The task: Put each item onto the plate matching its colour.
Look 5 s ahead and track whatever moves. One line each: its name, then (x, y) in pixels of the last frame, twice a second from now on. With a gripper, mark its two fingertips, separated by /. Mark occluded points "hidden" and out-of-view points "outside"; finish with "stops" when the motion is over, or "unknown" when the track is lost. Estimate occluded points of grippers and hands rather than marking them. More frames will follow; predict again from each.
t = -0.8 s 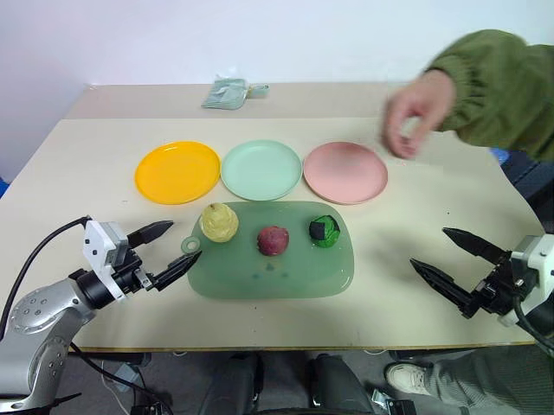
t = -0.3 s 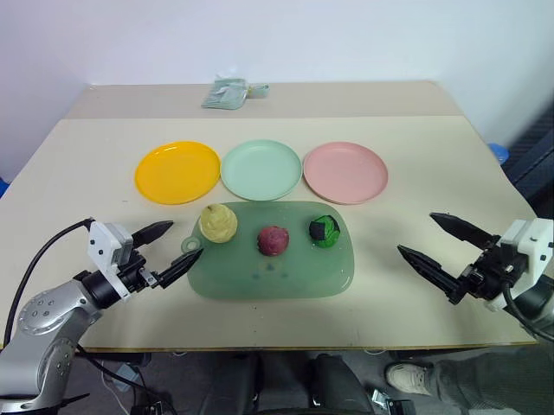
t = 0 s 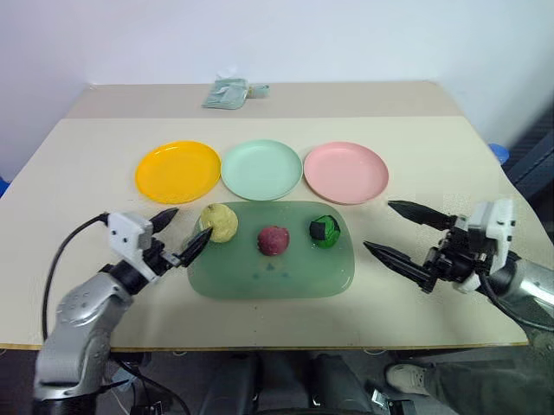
pale yellow pear: (218, 222) (218, 222) (203, 200) (188, 177) (180, 164) (182, 166) (180, 166) stops
green and black toy vegetable: (324, 231) (324, 231) (324, 231) (324, 231) (324, 231) (323, 230) (313, 202) (277, 156) (280, 162) stops
left gripper: (179, 208)/(213, 227) (205, 203)/(239, 221) (192, 182)/(222, 195) (179, 161)/(205, 169) (171, 169)/(198, 181) (180, 208)/(204, 239) (188, 215)/(209, 250) (183, 196)/(218, 216) (183, 208)/(219, 230) (187, 228)/(210, 263) (189, 240)/(206, 282)
right gripper: (387, 202)/(363, 242) (352, 203)/(338, 247) (352, 193)/(333, 234) (351, 183)/(328, 220) (343, 185)/(318, 217) (329, 204)/(309, 229) (317, 189)/(299, 207) (283, 145)/(264, 161) (272, 139)/(249, 162) (287, 188)/(268, 215) (281, 218)/(265, 247)

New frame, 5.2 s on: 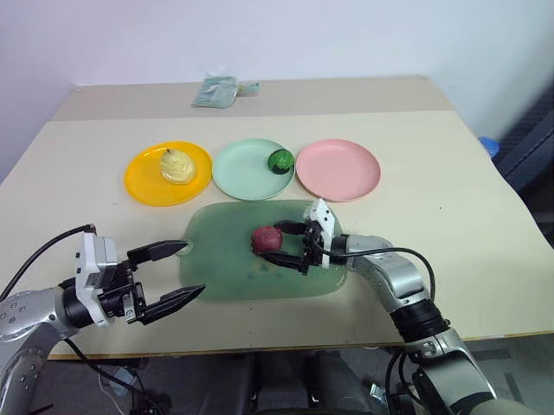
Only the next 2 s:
dark red round fruit: (267, 240) (274, 215) (312, 165) (319, 168) (318, 168)
left gripper: (189, 243)/(206, 285) (194, 209)/(220, 245) (223, 184)/(255, 209) (208, 195)/(240, 218) (183, 202)/(216, 223)
right gripper: (274, 225)/(257, 253) (285, 207)/(265, 224) (324, 155)/(300, 168) (351, 170)/(325, 188) (377, 197)/(350, 222)

